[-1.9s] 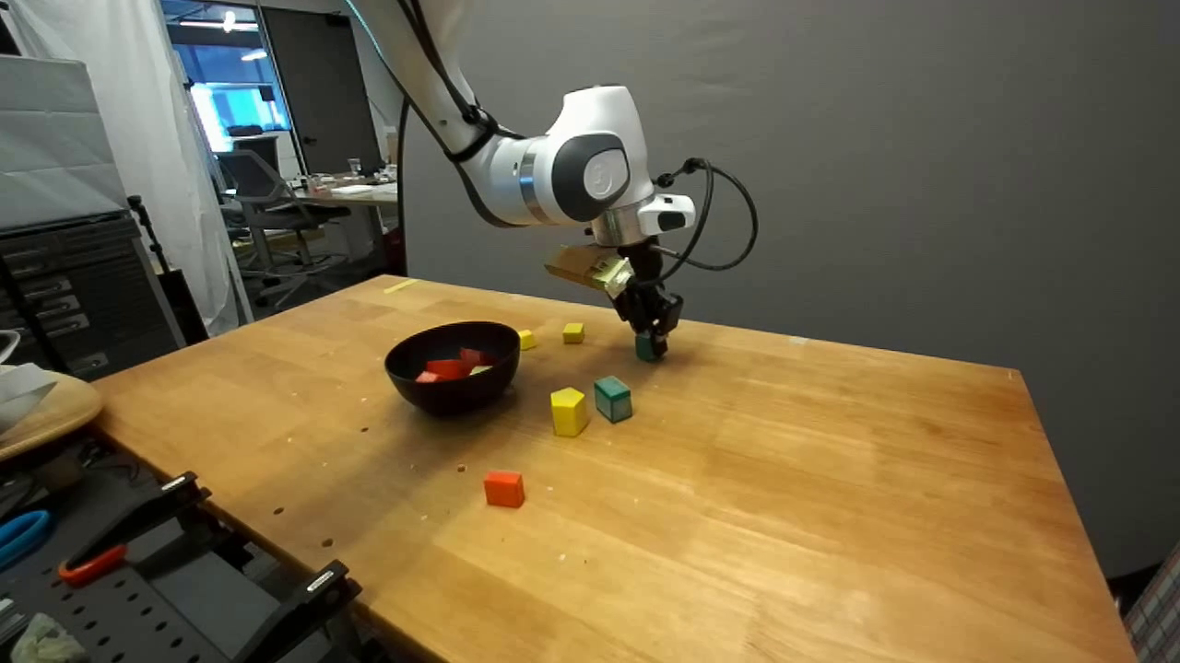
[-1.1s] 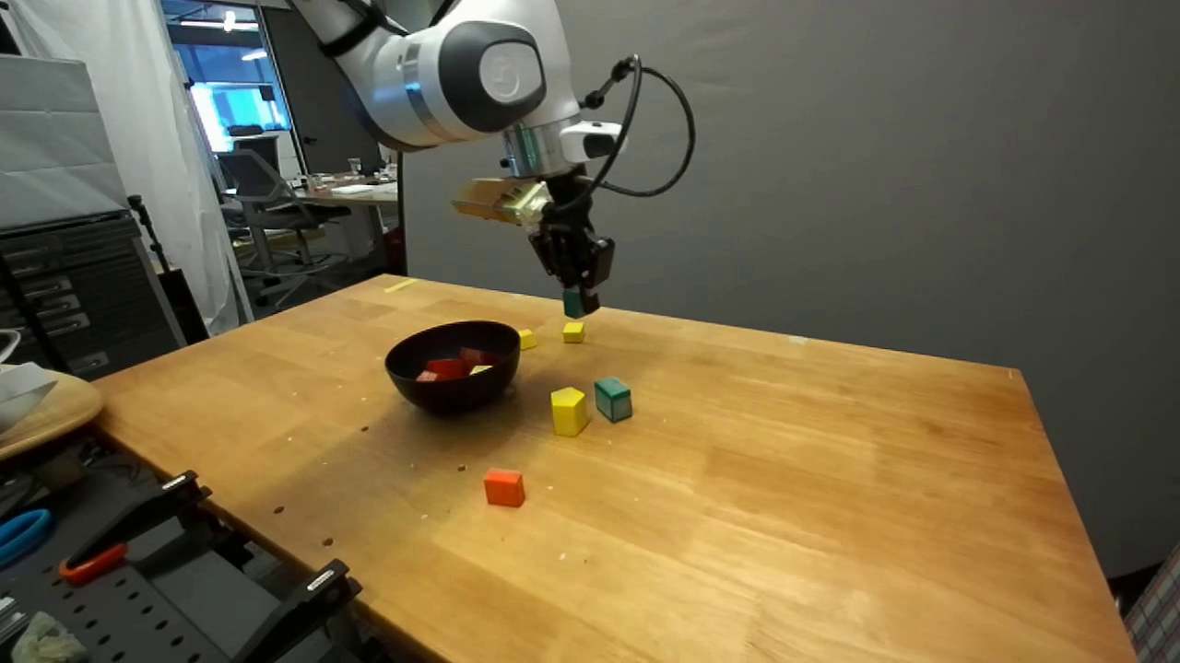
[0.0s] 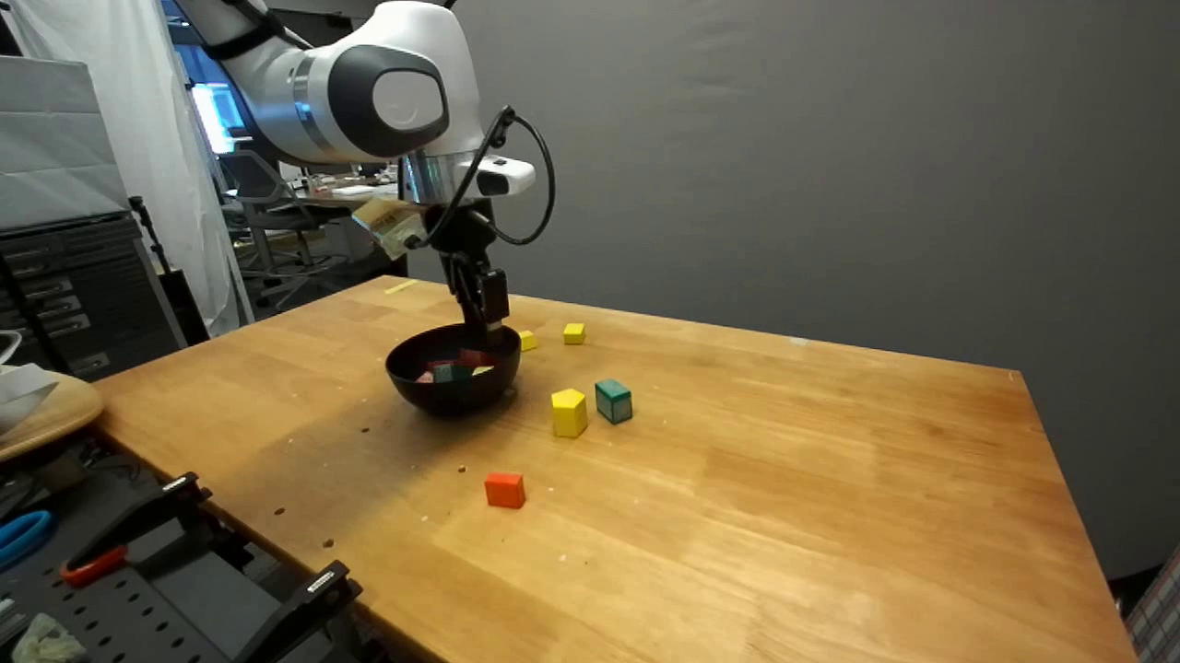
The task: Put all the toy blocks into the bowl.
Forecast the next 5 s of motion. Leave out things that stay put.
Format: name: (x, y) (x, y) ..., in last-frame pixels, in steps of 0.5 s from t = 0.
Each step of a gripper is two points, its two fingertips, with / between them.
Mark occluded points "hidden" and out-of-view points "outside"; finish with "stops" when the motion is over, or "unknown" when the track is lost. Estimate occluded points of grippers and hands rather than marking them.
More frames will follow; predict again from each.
yellow pentagonal block: (570, 411) (570, 411) (570, 411) (570, 411) (570, 411) (570, 411) (570, 410) (570, 408) (570, 407) (566, 366) (531, 317)
gripper: (496, 344)/(477, 329) (576, 338)/(556, 308) (596, 402)/(587, 360) (562, 396)/(558, 352) (573, 412)/(567, 368) (591, 398)/(570, 357) (590, 364)/(554, 333) (582, 423)/(554, 386) (571, 419)/(561, 398) (582, 401)/(570, 383) (549, 309)/(531, 298)

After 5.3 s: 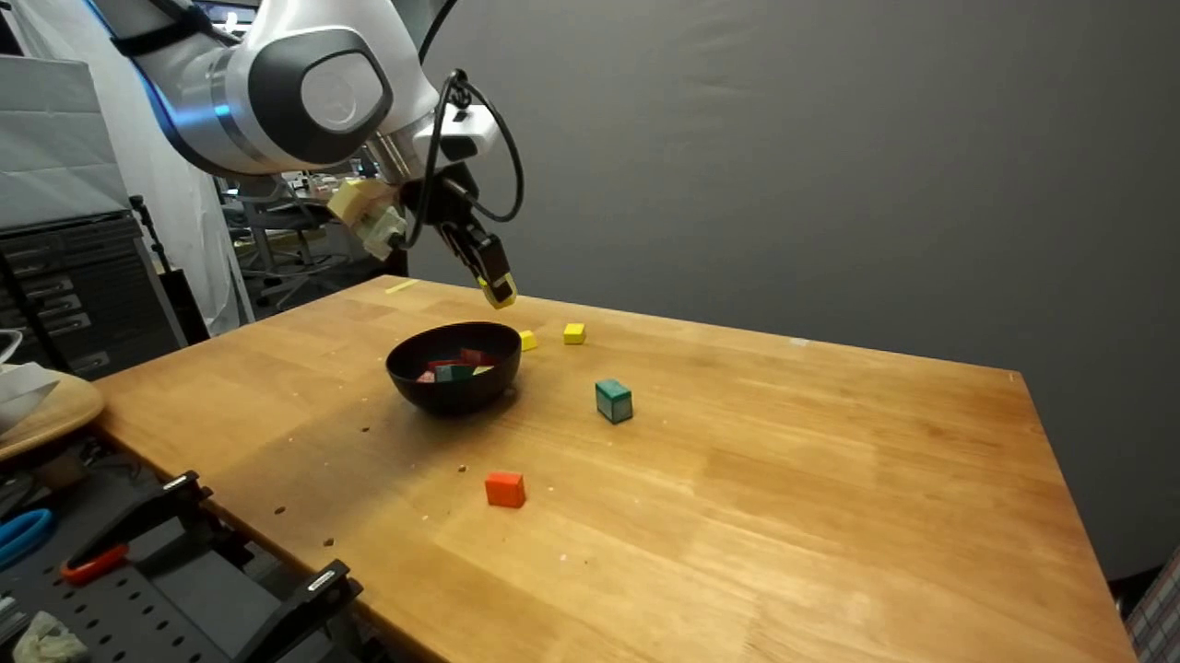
yellow pentagonal block: (498, 289) (472, 315) (490, 359) stops
gripper: (505, 295)/(488, 284) (474, 320)/(461, 306) (555, 381)/(538, 342) (624, 415)/(617, 367) (623, 409)/(602, 369) (610, 372)/(574, 339) (610, 391)/(577, 355) (629, 406)/(599, 368) (644, 416)/(615, 375) (639, 426)/(613, 384) (618, 421)/(608, 401)

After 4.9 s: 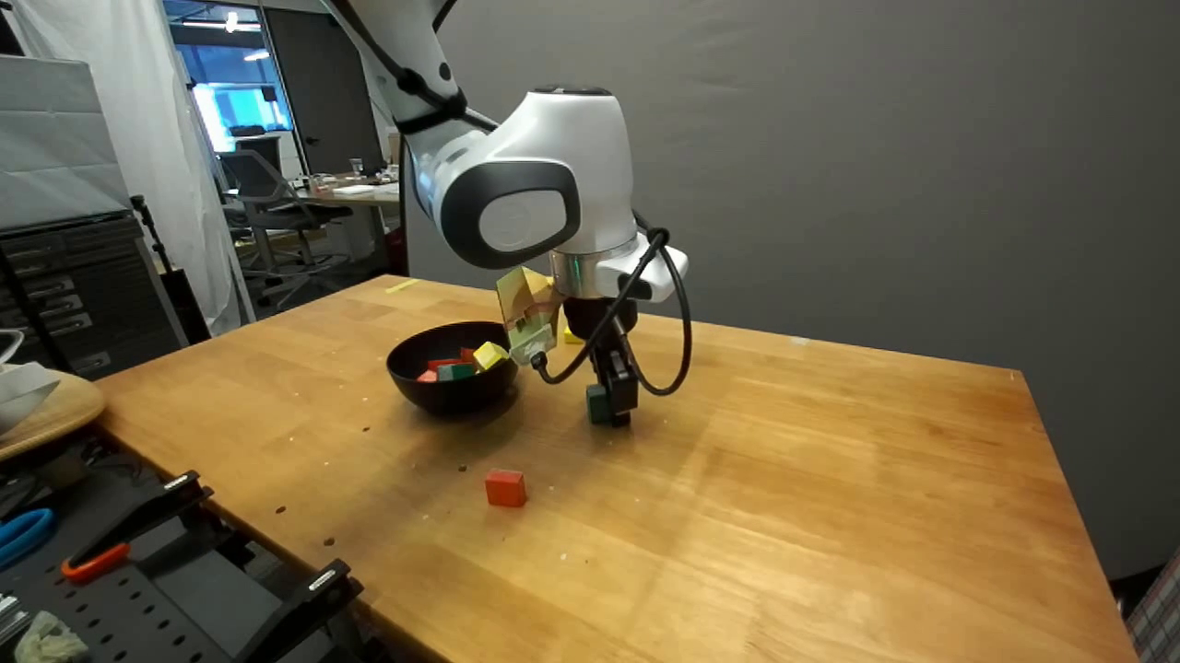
large teal block: (607, 403) (570, 372) (489, 295) (471, 324) hidden (481, 344) hidden hidden hidden hidden hidden
red block: (505, 488) (505, 488) (505, 488) (505, 488) (505, 488) (505, 488) (505, 488) (505, 488) (505, 488) (508, 485) (518, 448)
gripper: (621, 425)/(608, 397) (580, 390)/(573, 375) (503, 307)/(494, 294) (477, 306)/(471, 290) (496, 374)/(507, 330) (549, 448)/(576, 383) (543, 491)/(574, 419) (513, 465)/(544, 401) (498, 499)/(533, 431) (501, 495)/(528, 433) (510, 472)/(518, 450)

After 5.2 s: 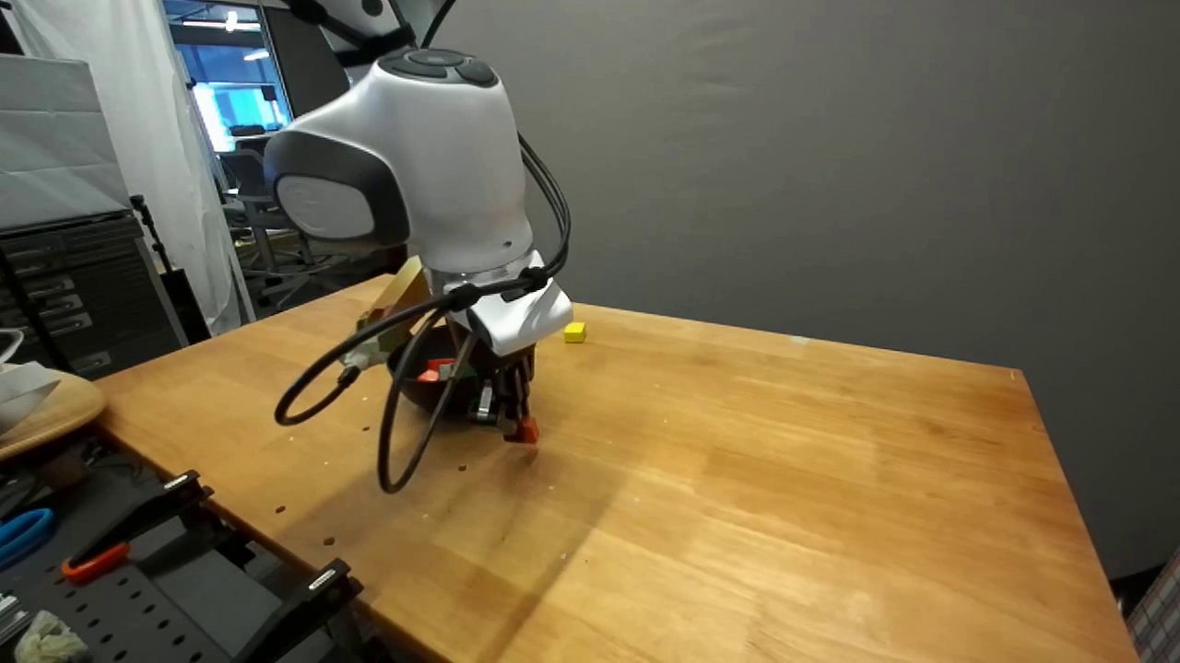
red block: (522, 429) hidden hidden hidden (460, 354) stops
gripper: (514, 442)/(519, 428) (495, 320)/(494, 308) (470, 272)/(467, 261) (463, 347)/(461, 330) (470, 355)/(464, 322) (488, 350)/(469, 305) (478, 342)/(463, 295) (484, 342)/(458, 300) (527, 334)/(469, 315) (544, 303)/(477, 298) (538, 276)/(468, 295)

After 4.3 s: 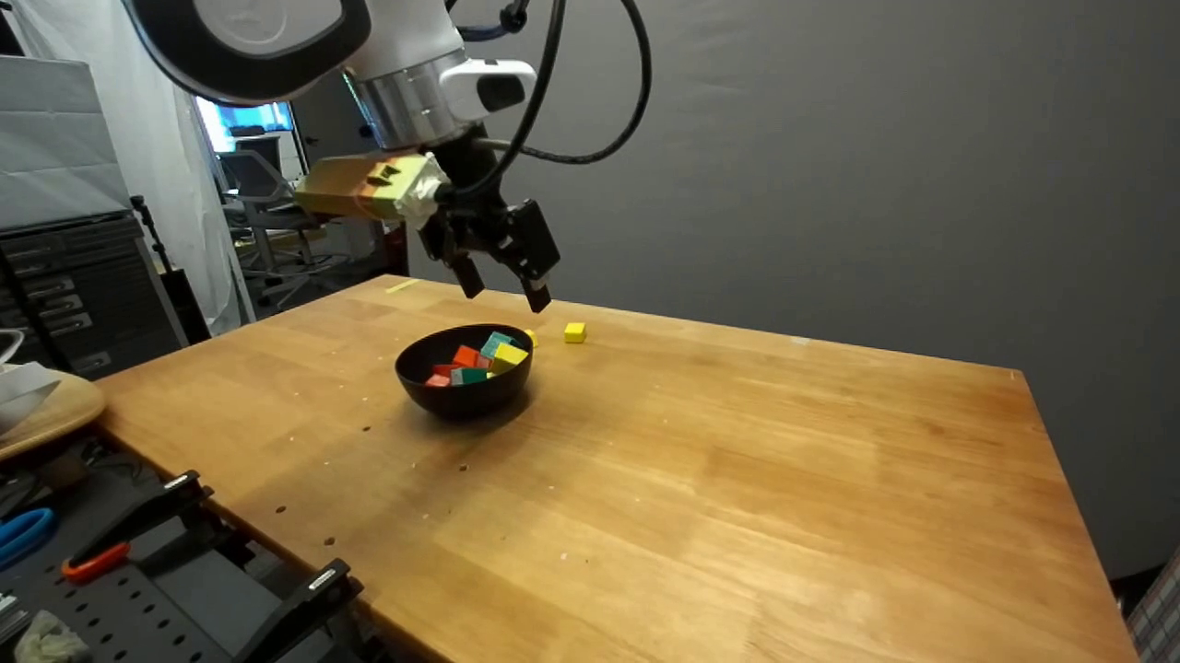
small yellow block: (573, 333) (573, 333) (573, 333) (573, 333) (575, 333) (576, 333) (570, 329) (544, 314) (516, 305) (473, 344) (430, 383)
gripper: (541, 307)/(478, 296) (548, 277)/(476, 290) (537, 303)/(471, 324) (575, 294)/(520, 314) (593, 285)/(543, 301) (616, 318)/(566, 333) (606, 336)/(577, 344) (573, 327)/(553, 332) (526, 306)/(503, 308) (451, 358)/(413, 354) (459, 341)/(393, 326)

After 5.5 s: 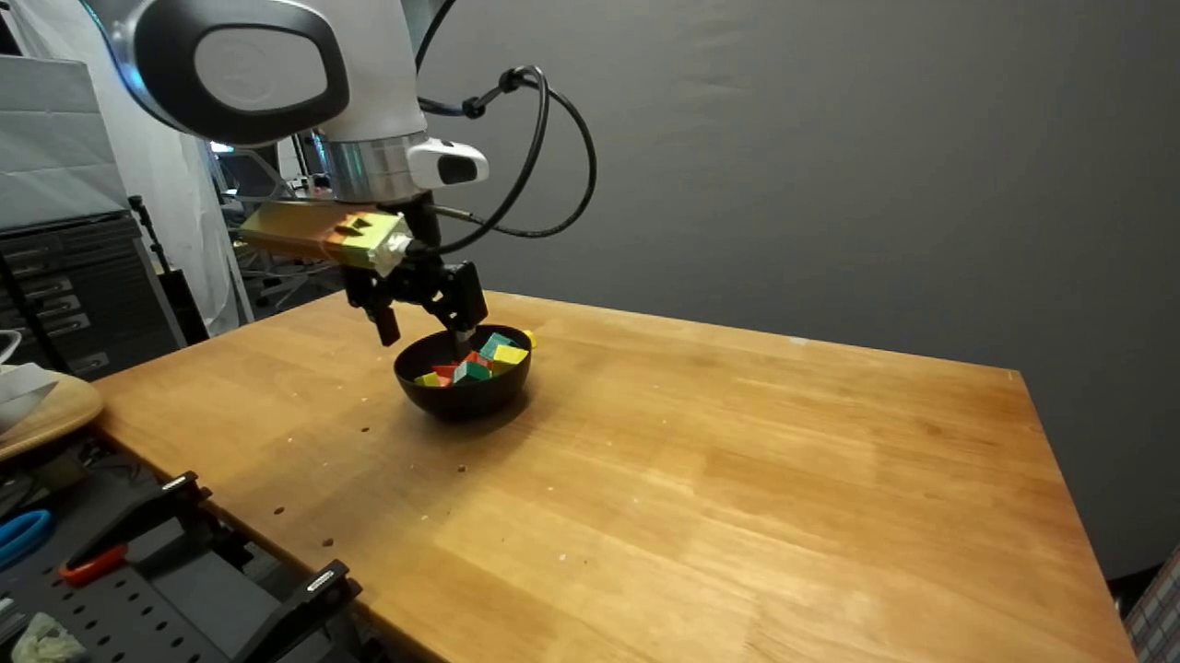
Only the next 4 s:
small yellow block: (525, 339) (525, 339) (525, 339) (525, 339) (525, 339) (534, 338) (527, 293) (482, 315) (455, 328)
gripper: (462, 357)/(395, 344) (504, 271)/(438, 279) (528, 292)/(469, 297) (547, 314)/(492, 318) (545, 336)/(508, 338) (547, 342)/(527, 343) (538, 291)/(518, 296) (487, 292)/(464, 291) (479, 334)/(445, 324)

